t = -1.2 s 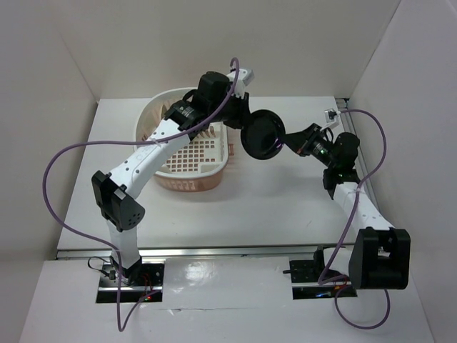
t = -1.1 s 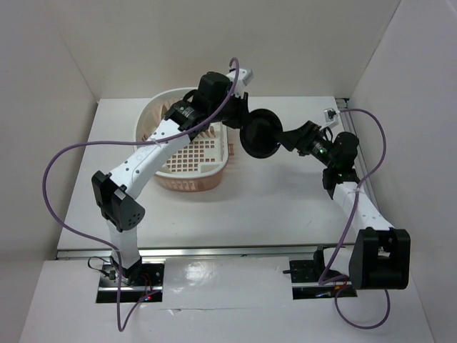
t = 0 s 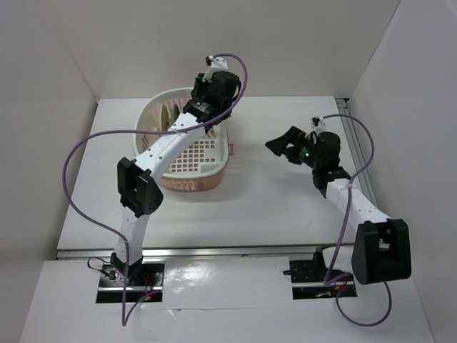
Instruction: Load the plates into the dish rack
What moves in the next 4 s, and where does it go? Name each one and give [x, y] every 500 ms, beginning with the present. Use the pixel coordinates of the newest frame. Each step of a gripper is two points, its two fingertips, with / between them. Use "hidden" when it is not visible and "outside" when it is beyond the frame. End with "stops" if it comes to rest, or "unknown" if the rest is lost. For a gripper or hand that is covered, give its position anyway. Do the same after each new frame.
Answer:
black plate: [206, 109] [203, 113] [202, 117] [201, 120] stops
robot's left gripper: [193, 93]/[195, 93] [191, 99]/[193, 99] [190, 105]/[192, 105] [193, 111]/[195, 112] [195, 116]/[197, 116] [191, 111]/[202, 113] [187, 103]/[210, 106] [138, 98]/[167, 95] [68, 124]/[98, 105]
robot's right gripper: [267, 143]/[281, 149] [258, 150]/[273, 156] [259, 150]/[274, 156] [258, 151]/[273, 157] [257, 152]/[272, 158] [256, 153]/[271, 159] [259, 140]/[276, 146] [279, 94]/[305, 98] [311, 87]/[340, 97]

